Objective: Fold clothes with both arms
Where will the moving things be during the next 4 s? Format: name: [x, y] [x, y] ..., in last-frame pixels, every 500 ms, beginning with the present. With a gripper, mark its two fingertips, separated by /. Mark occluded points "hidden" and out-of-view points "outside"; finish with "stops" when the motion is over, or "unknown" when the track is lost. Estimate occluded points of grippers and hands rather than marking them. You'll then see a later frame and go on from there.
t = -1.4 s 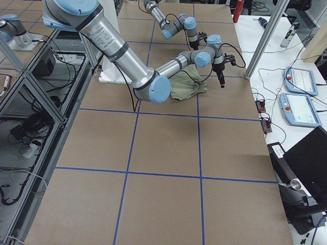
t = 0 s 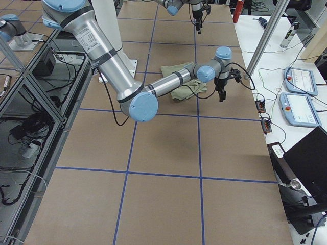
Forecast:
robot's left gripper: [201, 29]/[199, 35] [201, 5]/[197, 11] outside outside stops
robot's right gripper: [217, 92]/[221, 102] [210, 123]/[217, 137] [191, 146]/[196, 162] [184, 148]/[186, 165] stops

